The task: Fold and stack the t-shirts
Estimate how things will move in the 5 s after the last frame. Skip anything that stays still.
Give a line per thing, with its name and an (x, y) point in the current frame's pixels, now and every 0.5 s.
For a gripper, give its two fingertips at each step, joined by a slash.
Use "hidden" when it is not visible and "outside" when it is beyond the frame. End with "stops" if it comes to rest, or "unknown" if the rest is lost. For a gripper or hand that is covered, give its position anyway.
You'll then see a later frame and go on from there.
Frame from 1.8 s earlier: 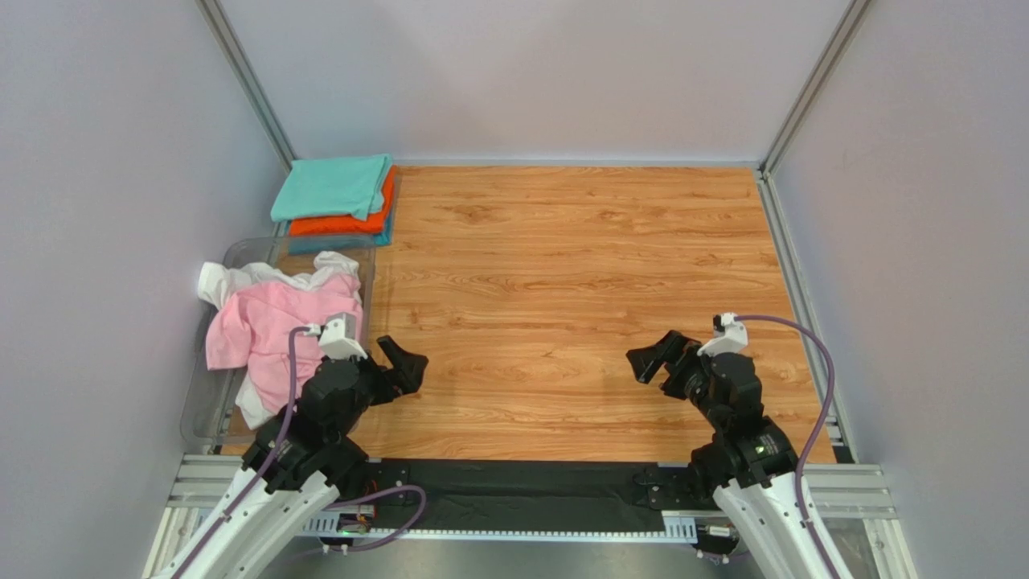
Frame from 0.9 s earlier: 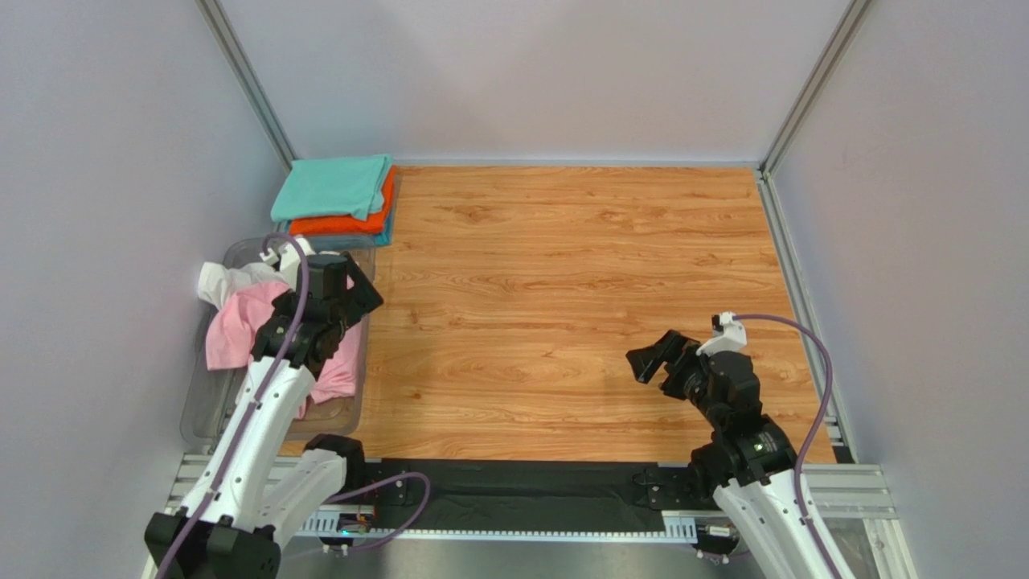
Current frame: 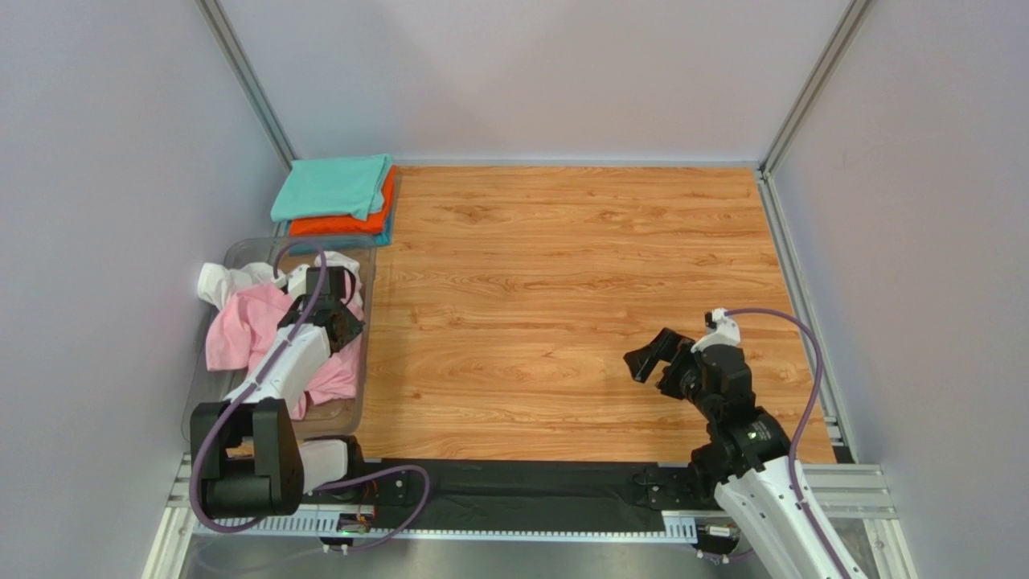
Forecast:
pink t-shirt: (288, 333) (303, 332) (339, 300) (422, 279) (512, 307) (549, 340) (547, 349) stops
robot's left gripper: (342, 337)/(348, 332) (337, 307)/(338, 307) (327, 260)/(328, 260) (402, 219)/(402, 219) (530, 247)/(530, 247) (483, 299)/(520, 298) (416, 367)/(456, 360) (426, 371)/(463, 363) (440, 366)/(474, 359) (472, 363)/(491, 360) (485, 357)/(495, 355)
robot's right gripper: (627, 356)/(663, 368) (626, 356)/(662, 368) (623, 358)/(658, 369) (621, 358)/(655, 368) (625, 355)/(660, 365) (627, 357)/(663, 369) (609, 376)/(646, 384) (573, 402)/(615, 400) (574, 390)/(592, 390) (591, 386)/(591, 386) (597, 389)/(597, 389)

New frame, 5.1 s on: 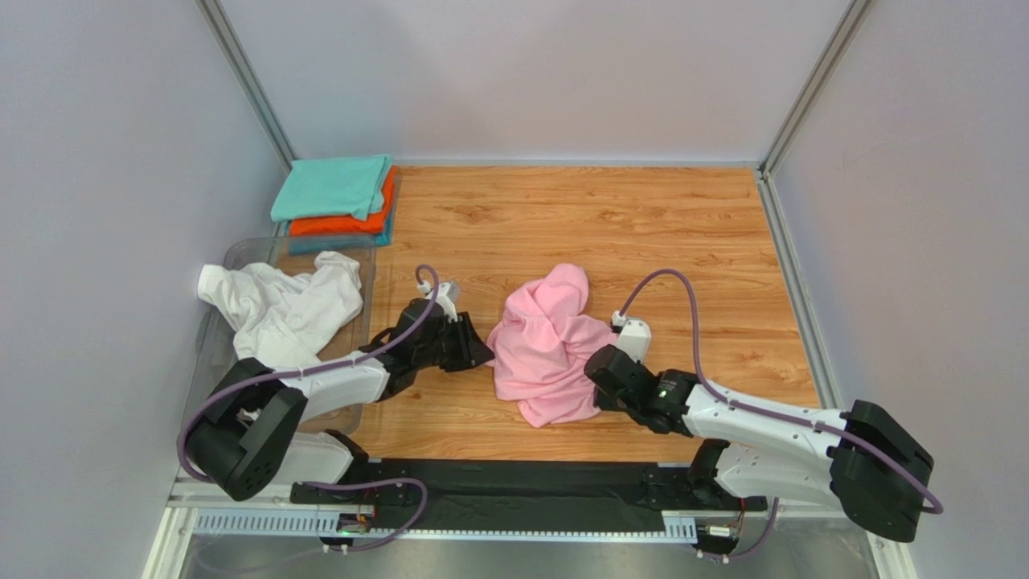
pink t-shirt: (550, 349) (550, 349) (551, 350) (543, 352) (527, 348) (528, 335) (541, 325) (555, 245) (577, 167) (557, 276) (553, 293)
robot's left gripper: (483, 355)/(493, 354) (486, 366)/(494, 365) (498, 362)/(498, 362) (452, 326)/(452, 326) (389, 303)/(389, 303) (362, 247)/(362, 247) (377, 194)/(377, 194) (434, 118)/(434, 118) (421, 156)/(421, 156) (426, 336)/(426, 336) (424, 345)/(424, 345)
robot's right gripper: (598, 389)/(598, 389) (601, 390)/(601, 390) (602, 391)/(602, 391) (626, 359)/(626, 359) (687, 328)/(687, 328) (724, 282)/(724, 282) (730, 240)/(730, 240) (682, 135)/(682, 135) (707, 160)/(707, 160) (668, 334)/(668, 334) (675, 360)/(676, 360)

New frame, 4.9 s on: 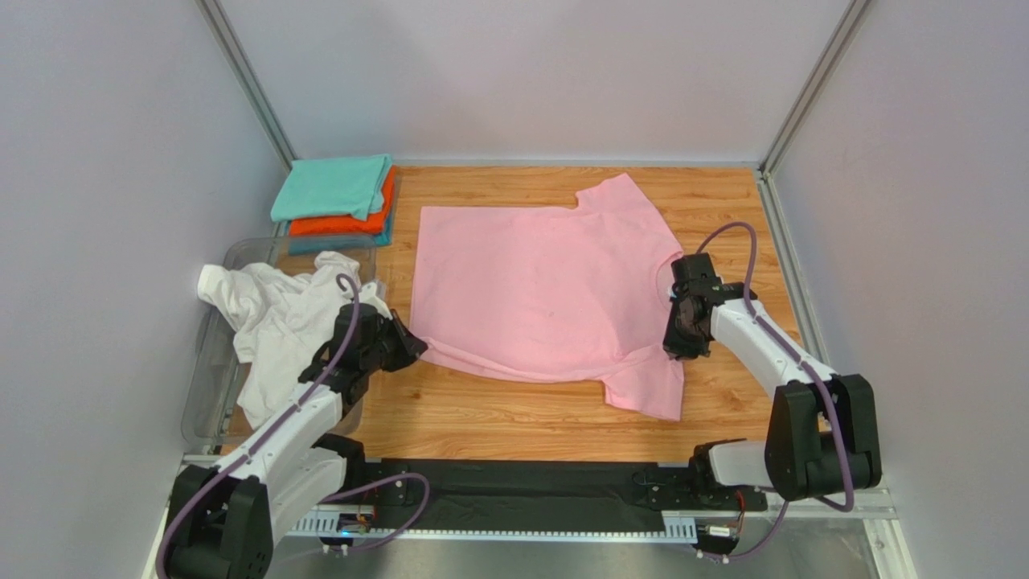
pink t-shirt: (553, 293) (555, 298) (555, 298) (555, 298) (556, 299) (559, 310) (559, 318) stops
robot's left gripper: (424, 345)/(424, 345) (416, 355)/(426, 351) (414, 362)/(445, 350) (432, 345)/(467, 337) (437, 342)/(472, 332) (431, 368)/(466, 357) (423, 378)/(458, 367) (430, 392)/(464, 382) (428, 394)/(462, 384) (421, 341)/(460, 330) (443, 303)/(479, 291)
robot's right gripper: (674, 355)/(675, 355) (674, 366)/(688, 372) (643, 349)/(688, 367) (585, 386)/(629, 391) (573, 405)/(619, 407) (574, 416)/(619, 422) (586, 431)/(631, 437) (598, 379)/(644, 388) (617, 384)/(662, 398) (614, 317)/(658, 333) (612, 293)/(654, 307)

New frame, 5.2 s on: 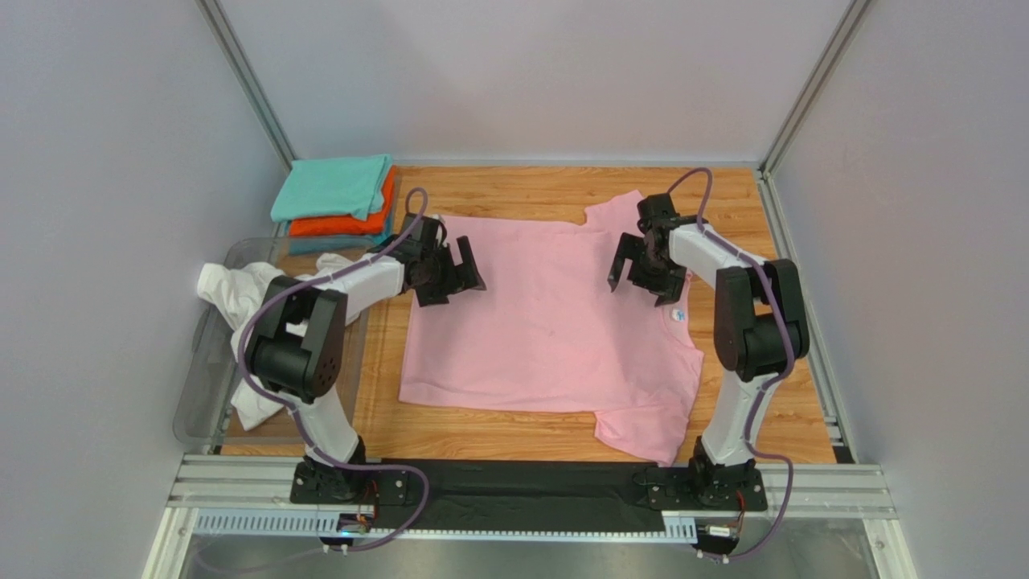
pink t-shirt: (559, 318) (568, 294) (569, 280) (571, 278) (571, 278) (571, 278) (571, 278) (566, 281) (563, 284) stops
robot's left gripper: (450, 300)/(484, 287) (465, 270)/(497, 256) (463, 259)/(497, 246) (437, 337)/(476, 326) (403, 368)/(435, 353) (408, 352)/(426, 344) (426, 345)/(428, 344) (421, 353)/(421, 353) stops
robot's right gripper: (616, 289)/(657, 302) (624, 263)/(662, 278) (627, 251)/(665, 265) (654, 317)/(697, 337) (645, 349)/(683, 370) (642, 352)/(680, 374) (638, 359)/(675, 383) (633, 390)/(673, 414) (645, 403)/(679, 422) (655, 409)/(665, 414) (657, 408)/(657, 408)

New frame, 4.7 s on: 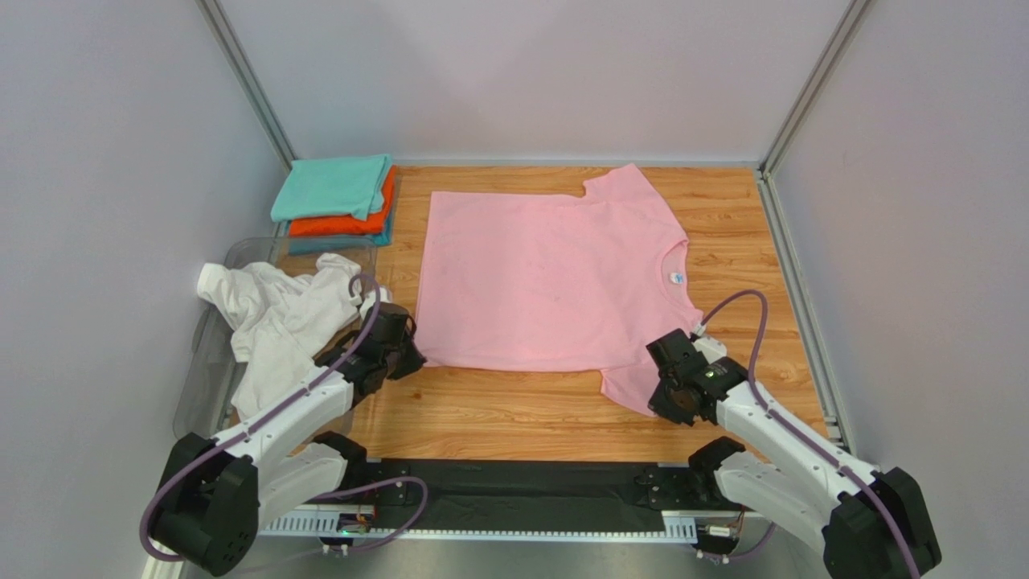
robot's left gripper: (420, 357)/(420, 357) (421, 362)/(421, 362) (420, 371)/(420, 371) (419, 374)/(419, 374) (416, 353)/(416, 353) (414, 325)/(414, 325) (415, 315)/(415, 315) (417, 312)/(417, 312) (417, 310)/(417, 310) (401, 307)/(438, 292) (422, 304)/(457, 291)
robot's right gripper: (659, 411)/(659, 411) (659, 410)/(659, 410) (665, 413)/(665, 413) (663, 392)/(663, 392) (665, 347)/(665, 347) (660, 300)/(660, 300) (649, 278)/(649, 278) (638, 268)/(638, 268) (629, 262)/(629, 262) (608, 255)/(648, 270) (617, 264)/(659, 280)

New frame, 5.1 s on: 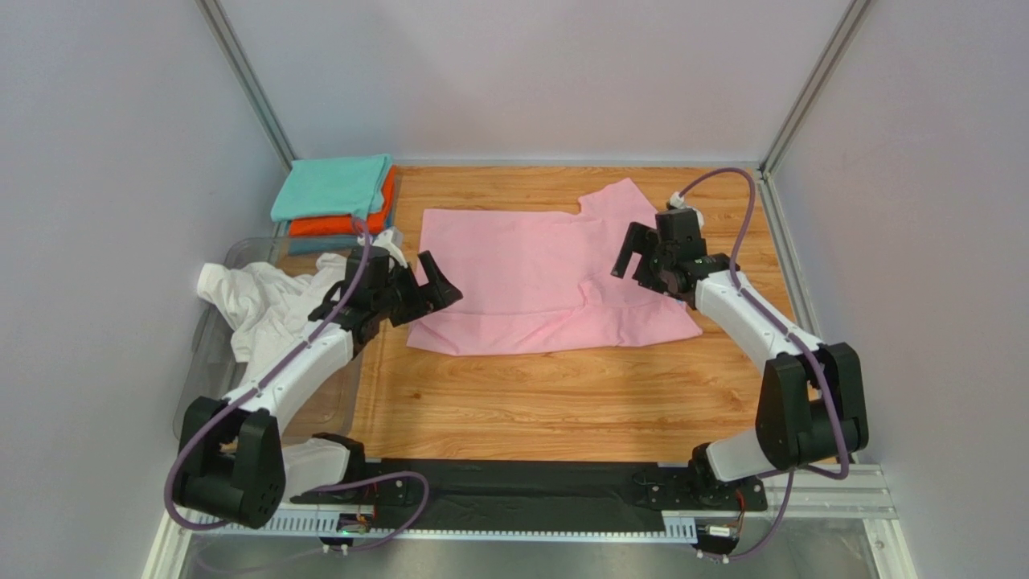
pink t-shirt: (555, 275) (556, 274) (561, 283) (563, 325) (556, 354) stops
robot's left gripper: (426, 308)/(460, 294) (445, 320)/(476, 303) (443, 329)/(474, 312) (436, 377)/(470, 363) (420, 402)/(453, 386) (412, 365)/(450, 351) (414, 294)/(456, 282) (417, 263)/(444, 255) (425, 258)/(440, 254) (430, 262)/(437, 260) (437, 264)/(437, 264)
robot's right gripper: (617, 268)/(658, 284) (614, 294)/(653, 308) (616, 307)/(655, 324) (628, 354)/(662, 379) (635, 388)/(667, 418) (639, 354)/(677, 380) (638, 328)/(680, 349) stops

